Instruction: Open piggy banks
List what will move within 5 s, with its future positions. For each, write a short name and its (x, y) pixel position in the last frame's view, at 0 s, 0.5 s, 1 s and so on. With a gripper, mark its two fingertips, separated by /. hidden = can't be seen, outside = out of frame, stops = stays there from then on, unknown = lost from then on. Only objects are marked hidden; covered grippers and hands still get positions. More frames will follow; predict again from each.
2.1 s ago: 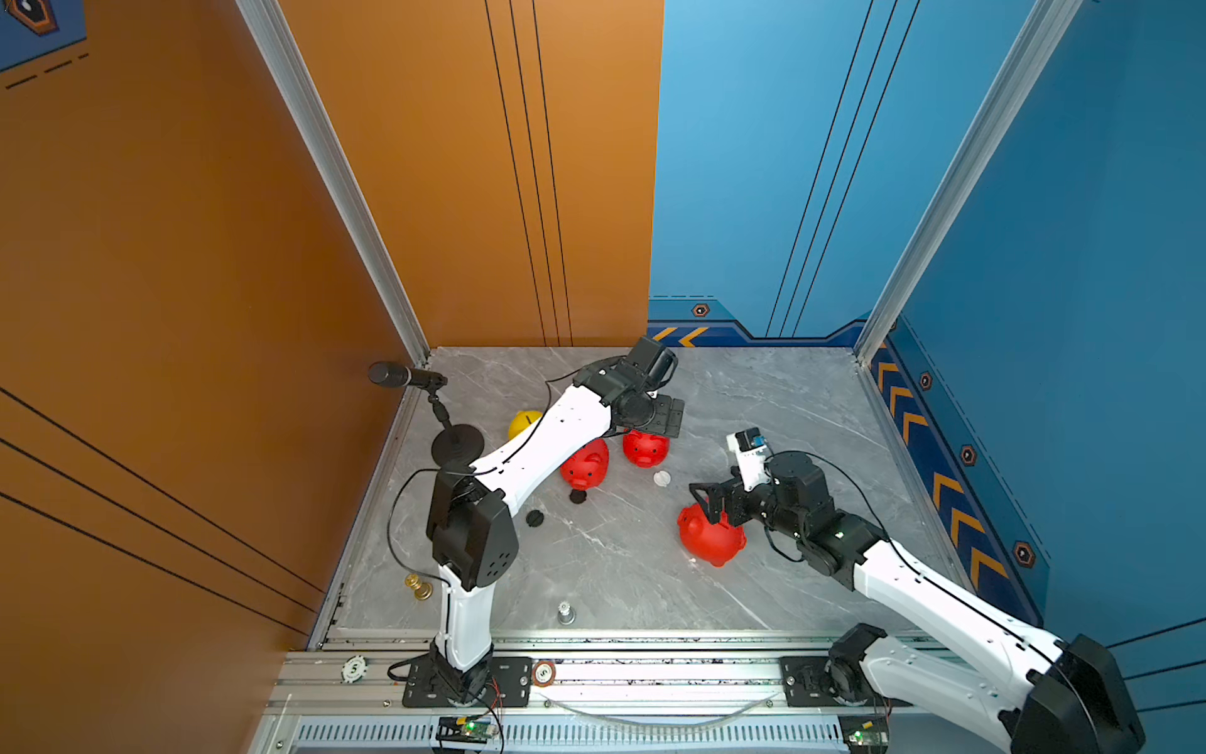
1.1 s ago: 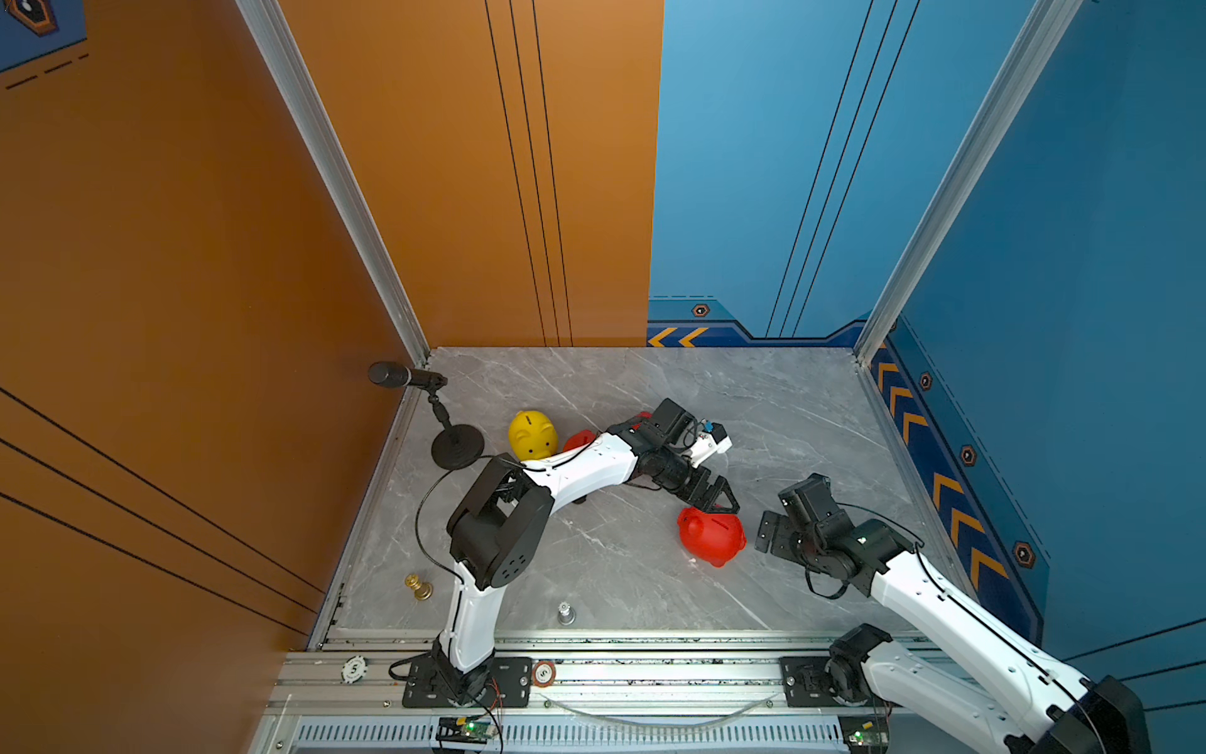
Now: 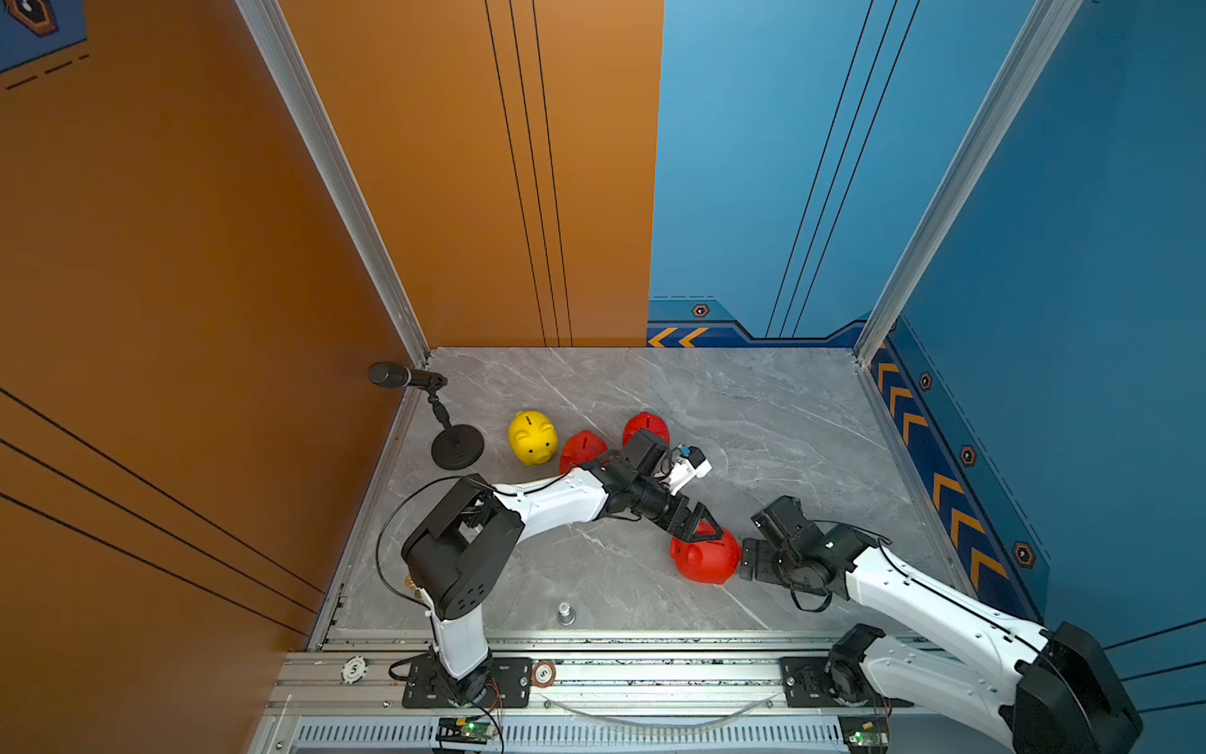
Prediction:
red piggy bank: (705, 552) (680, 565) (669, 567) (662, 565) (652, 562) (651, 562) (650, 563) (650, 561) (661, 555) (671, 548) (667, 545)
robot's left gripper: (695, 521)/(721, 536) (654, 543)/(683, 557) (643, 531)/(675, 548) (632, 541)/(667, 561) (618, 535)/(658, 554) (621, 535)/(666, 559) (626, 550)/(673, 576) (624, 552)/(664, 574) (633, 551)/(672, 569) (641, 553)/(673, 548) (631, 553)/(666, 543)
robot's right gripper: (744, 563)/(795, 574) (709, 539)/(757, 547) (714, 549)/(763, 551) (705, 578)/(754, 574) (686, 552)/(734, 549) (699, 530)/(745, 528) (702, 524)/(747, 523) (703, 521)/(747, 519) (705, 508)/(748, 506) stops

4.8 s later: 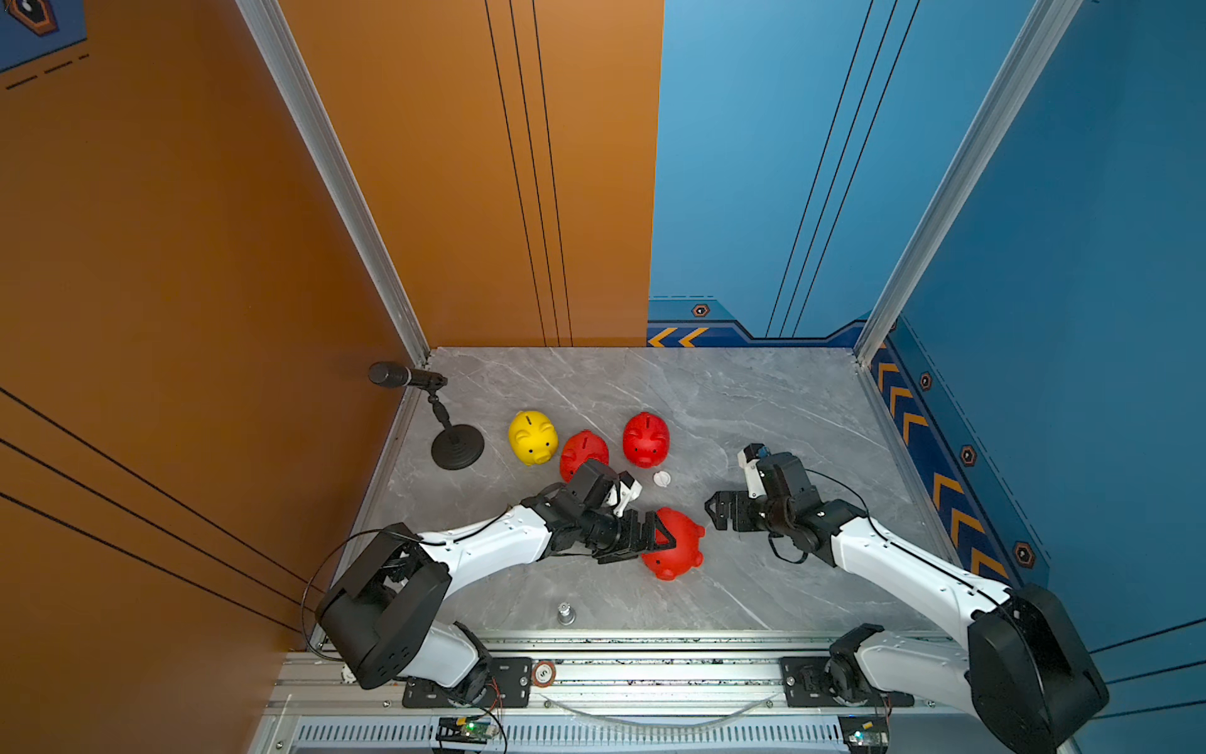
red piggy bank: (671, 545) (661, 545) (654, 543) (646, 530) (643, 526) (635, 532) (633, 535) (629, 537) (627, 535) (639, 530) (641, 527)
robot's left gripper: (638, 553)/(673, 543) (621, 557)/(657, 548) (616, 557)/(653, 548) (617, 543)/(652, 534) (606, 528)/(641, 518) (604, 509)/(637, 501) (610, 513)/(645, 508) (616, 516)/(652, 512) (617, 515)/(653, 513) (627, 508)/(661, 508) (632, 505)/(661, 504)
robot's right gripper: (707, 506)/(749, 505) (698, 514)/(740, 511) (689, 523)/(730, 517) (677, 542)/(718, 531) (681, 542)/(723, 531) (684, 534)/(727, 526) (667, 530)/(708, 519) (656, 539)/(698, 527) (657, 542)/(699, 530) (670, 541)/(709, 529) (688, 534)/(705, 528)

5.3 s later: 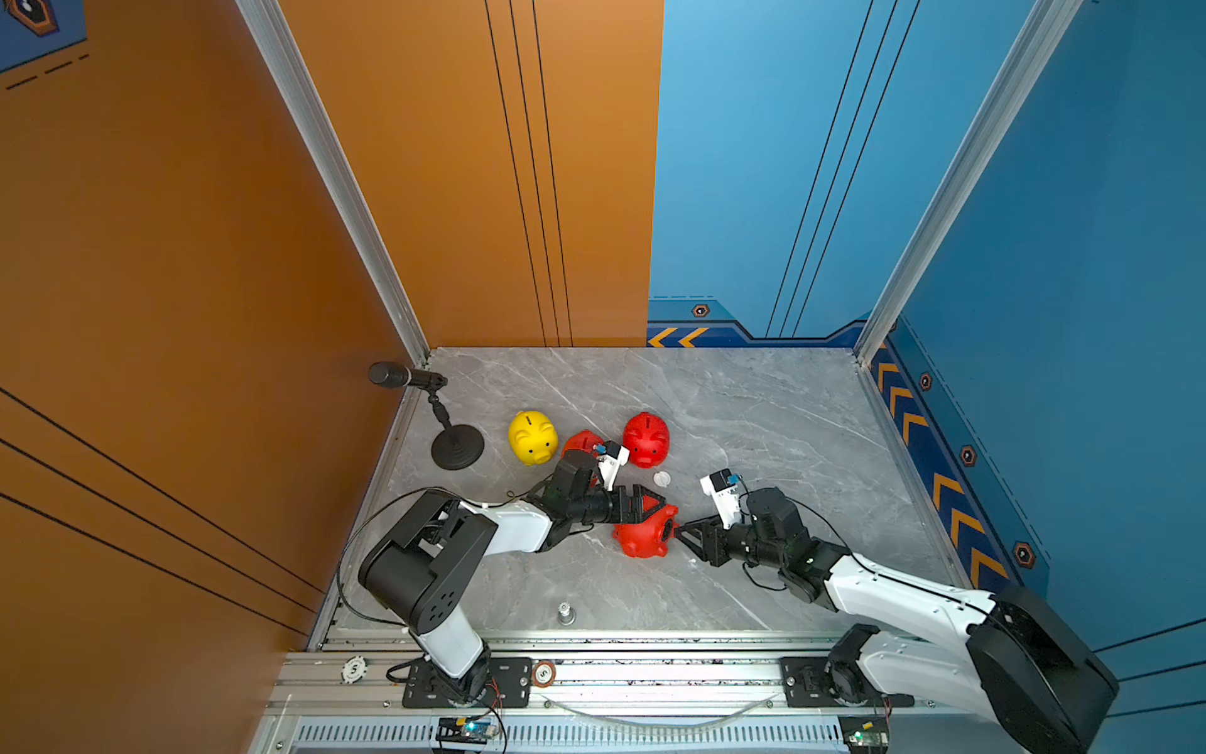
black round plug: (667, 533) (667, 532) (665, 529) (663, 529) (662, 527) (661, 530) hidden hidden hidden hidden (703, 507)
robot's right gripper: (675, 532)/(686, 528) (668, 532)/(676, 529) (664, 529)/(671, 526) (660, 530)/(667, 527) (658, 527)/(662, 525) (658, 527)/(659, 526) (662, 538)/(663, 537) (664, 546)/(665, 544) (668, 550)/(669, 548) (673, 549)/(674, 547) (712, 503)/(714, 503)

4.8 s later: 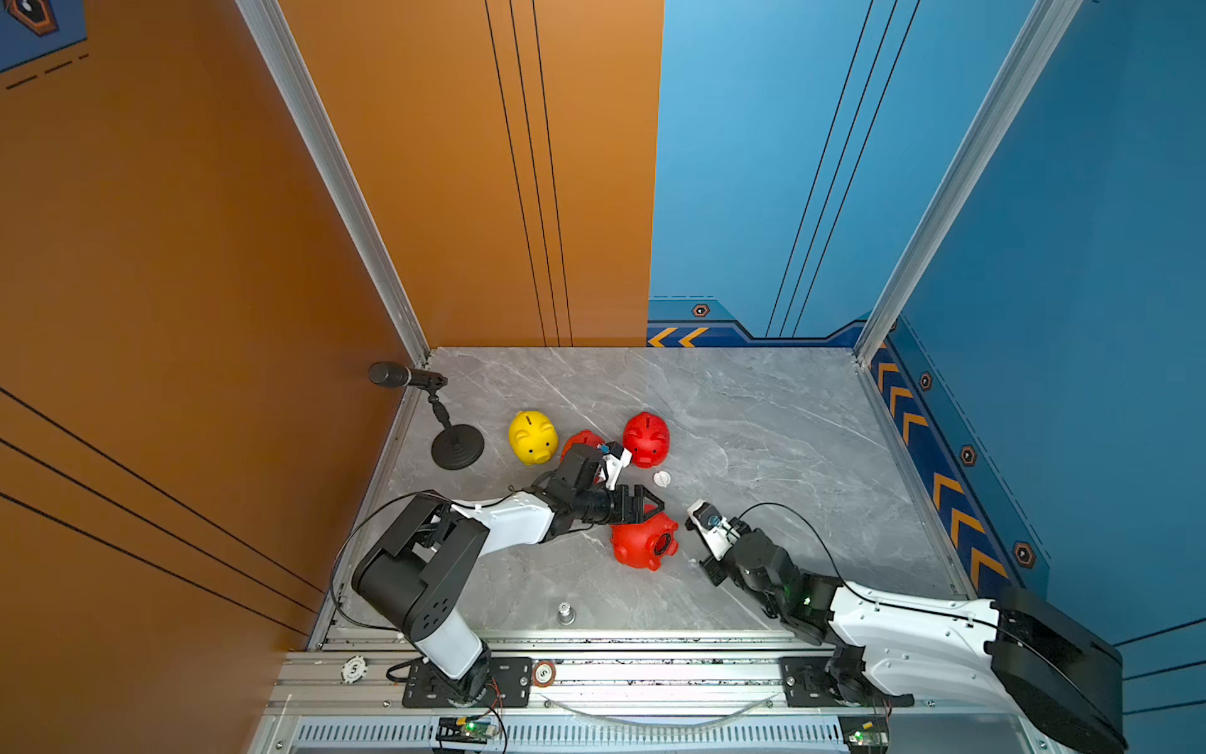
red piggy bank: (643, 537) (637, 543) (626, 618) (641, 608) (639, 588) (641, 584) (642, 568) (646, 553) (643, 562) (634, 559) (624, 565)
black round plug: (692, 524) (720, 481) stops
robot's left gripper: (633, 511)/(662, 509) (627, 512)/(657, 509) (617, 522)/(649, 521) (616, 522)/(648, 521) (615, 525)/(647, 524) (614, 523)/(645, 520) (607, 518)/(638, 515) (603, 519)/(635, 516) (603, 520)/(634, 517) (596, 520)/(628, 516) (574, 517)/(607, 509)
robot's right gripper: (694, 525)/(695, 523) (721, 482)/(723, 482) (719, 479)/(725, 479) (703, 478)/(729, 476) (677, 593)/(704, 556) (657, 627)/(690, 585) (653, 576)/(696, 550) (663, 568)/(700, 541) (636, 585)/(663, 568) (620, 582)/(649, 570) (608, 569)/(635, 566)

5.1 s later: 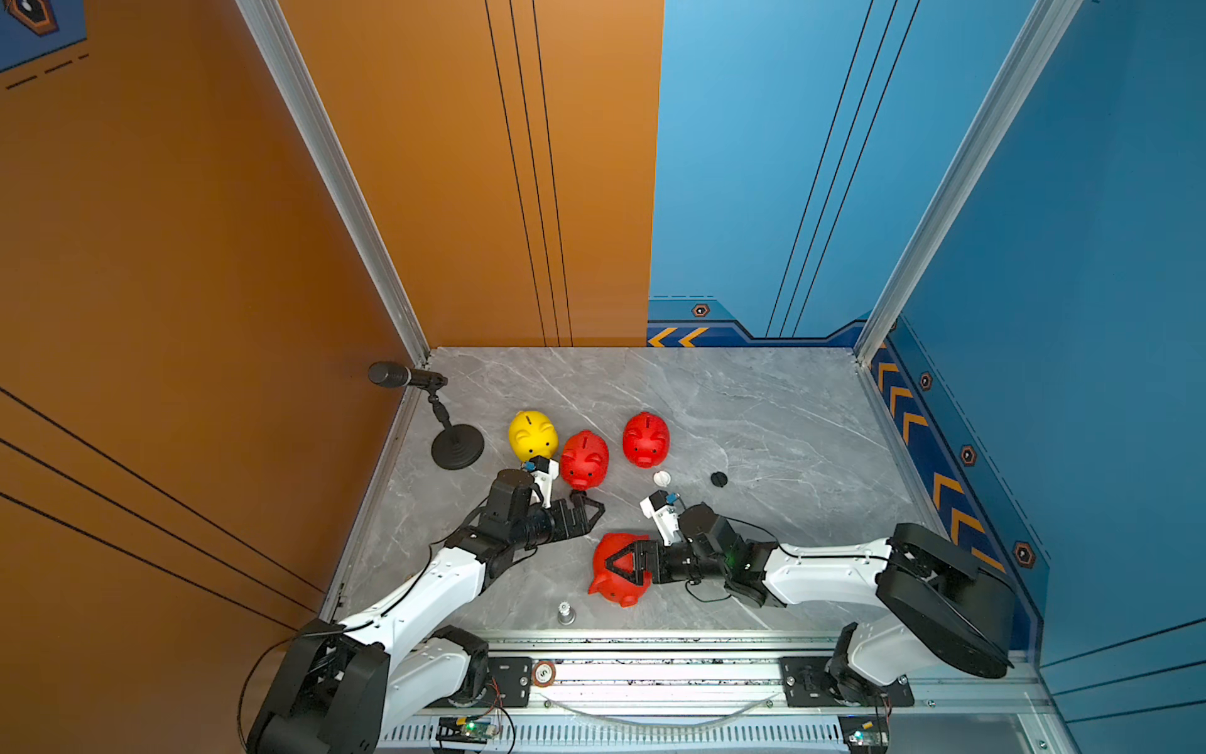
red piggy bank: (622, 567) (605, 567) (628, 541) (643, 528) (648, 525) (650, 521) (662, 514) (688, 502) (707, 484) (706, 453) (705, 445)
robot's left gripper: (569, 517)/(602, 508) (563, 522)/(596, 511) (575, 520)/(605, 509) (608, 528)/(635, 519) (615, 526)/(637, 518) (623, 522)/(641, 514) (628, 522)/(645, 514) (643, 513)/(669, 512) (685, 462)/(722, 474) (687, 432)/(724, 447) (685, 425)/(728, 441)
robot's right gripper: (607, 564)/(634, 563) (590, 563)/(617, 560) (618, 530)/(642, 533) (638, 519)/(657, 528) (643, 513)/(661, 525) (646, 507)/(661, 519) (653, 507)/(676, 521) (712, 491)/(745, 504) (755, 492)/(793, 507) (752, 502)/(790, 514) (747, 506)/(785, 517)

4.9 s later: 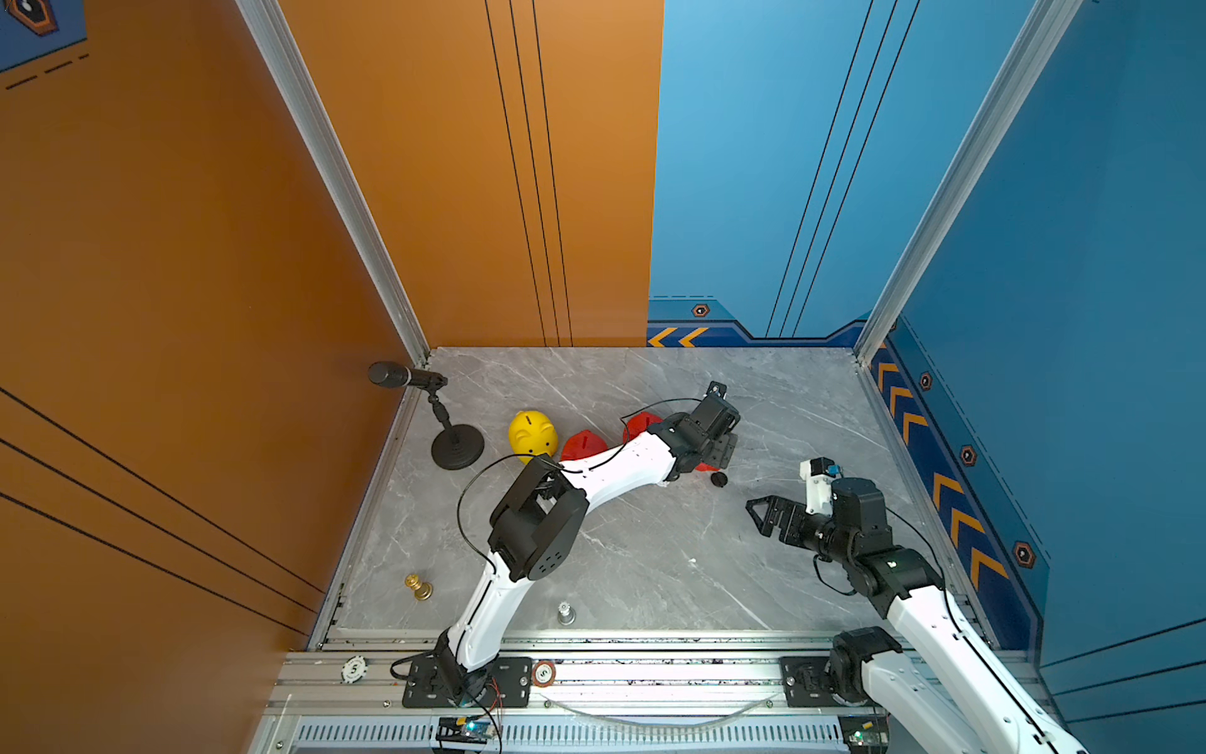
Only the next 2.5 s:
robot's left gripper: (688, 427)/(725, 441) (675, 422)/(719, 440) (547, 434)/(594, 451) (432, 477)/(480, 465) (465, 456)/(510, 451) (473, 452)/(518, 450)
robot's right gripper: (748, 505)/(786, 516) (741, 508)/(780, 512) (769, 455)/(822, 452) (783, 461)/(833, 461) stops

